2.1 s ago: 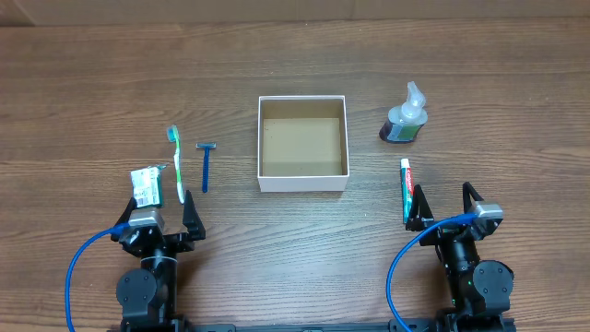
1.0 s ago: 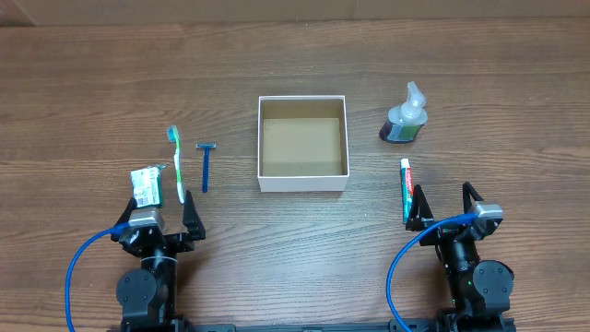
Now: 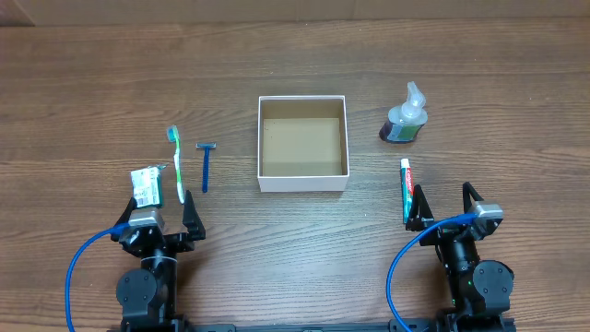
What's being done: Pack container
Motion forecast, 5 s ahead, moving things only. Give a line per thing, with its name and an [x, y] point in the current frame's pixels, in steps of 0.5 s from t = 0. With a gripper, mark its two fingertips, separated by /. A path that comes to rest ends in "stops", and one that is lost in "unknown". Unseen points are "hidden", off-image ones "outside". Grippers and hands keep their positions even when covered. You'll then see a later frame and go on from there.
robot's right gripper: [418, 187]/[464, 185] [418, 187]/[464, 185] [418, 187]/[464, 185] [418, 187]/[464, 185] [418, 187]/[464, 185] [418, 187]/[464, 185] [417, 187]/[463, 185] [404, 193]/[441, 186] [417, 165]/[464, 170] [388, 155]/[431, 162] [383, 153]/[428, 154]

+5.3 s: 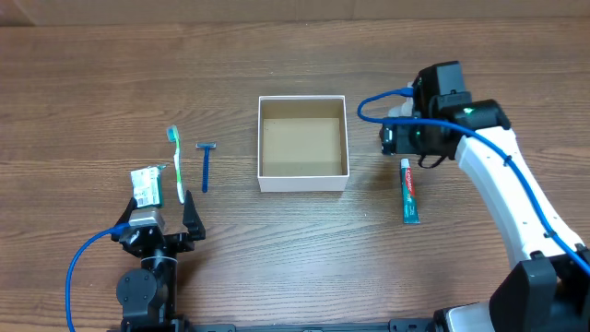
clear soap pump bottle: [405, 118] [405, 118] [405, 118] [405, 118] [390, 118] [384, 119] [383, 119] [383, 119] [382, 119] [378, 117] [367, 111]
robot's right gripper: [384, 141]/[425, 141] [395, 114]/[442, 115] [398, 95]/[434, 96] [404, 95]/[422, 95] [413, 81]/[431, 82] [389, 87]/[433, 87] [374, 94]/[404, 97] [377, 98]/[400, 100] [380, 97]/[397, 99] [390, 99]/[403, 100] [393, 94]/[406, 94]

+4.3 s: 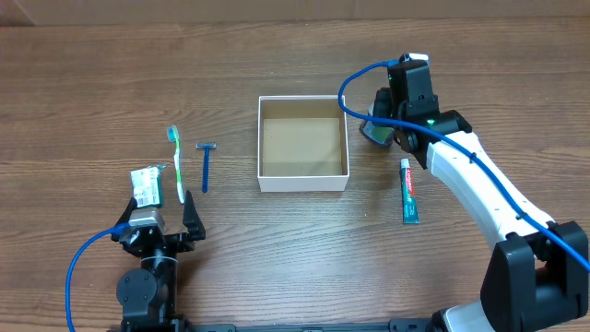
clear soap pump bottle: [382, 119] [370, 113] [359, 107] [342, 112] [324, 118] [324, 120] [324, 121] stops
robot's right gripper: [387, 98]/[402, 100] [393, 102]/[405, 103] [366, 79]/[380, 77] [317, 80]/[330, 77] [310, 91]/[322, 87] [317, 88]/[329, 84] [316, 92]/[328, 89] [317, 96]/[328, 92] [307, 98]/[339, 89] [382, 95]/[440, 92] [405, 153]/[453, 159]

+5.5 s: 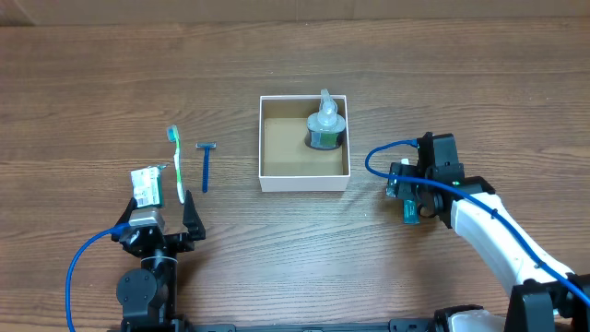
toothpaste tube: [408, 191] [408, 191] [408, 193] [393, 150] [349, 140] [297, 142] [301, 155] stops
robot's right gripper: [394, 178]/[432, 183] [396, 187]/[424, 191] [405, 195]/[413, 196] [394, 134]/[401, 134] [303, 155]/[311, 150] [293, 145]/[299, 139] [289, 153]/[310, 131] [390, 136]/[442, 127] [470, 152]/[527, 167] [457, 132]/[512, 150] [464, 135]/[511, 159]

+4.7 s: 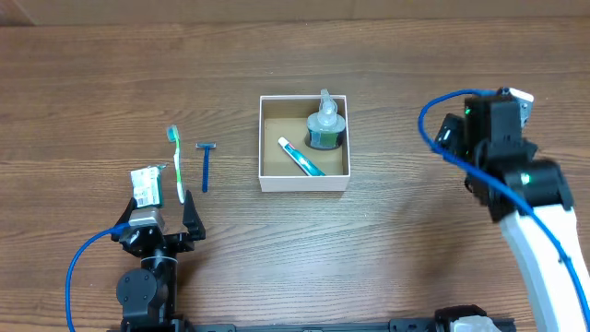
green and white packet: [147, 186] [147, 186] [147, 186] [147, 186] hidden hidden [147, 185] [148, 182] [173, 154] [219, 143] [268, 155]
robot's left gripper: [133, 195]/[184, 188] [133, 195]/[184, 188] [161, 191]/[205, 190] [167, 200]/[210, 204] [138, 196]/[186, 180] [123, 185]/[168, 166] [125, 185]/[165, 165] [141, 183]/[158, 174] [146, 146]/[163, 136] [267, 121]/[286, 115] [282, 133]/[314, 124]

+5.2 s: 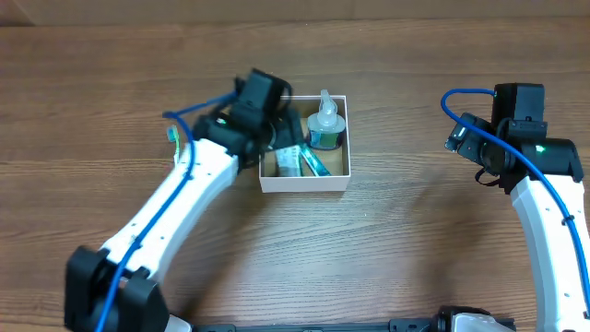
green and white toothbrush: [176, 163] [176, 163] [176, 163] hidden hidden [176, 163] [175, 163] [177, 150] [205, 139] [286, 142] [301, 132]
robot's left gripper: [260, 125]/[299, 113] [165, 146]/[212, 129] [179, 170]/[221, 159] [178, 164]/[218, 147] [148, 157]/[187, 135] [167, 149]/[184, 141] [169, 151]/[181, 144] [177, 152]/[178, 152] [196, 115]/[196, 115] [292, 121]/[292, 121] [306, 110]/[306, 110]

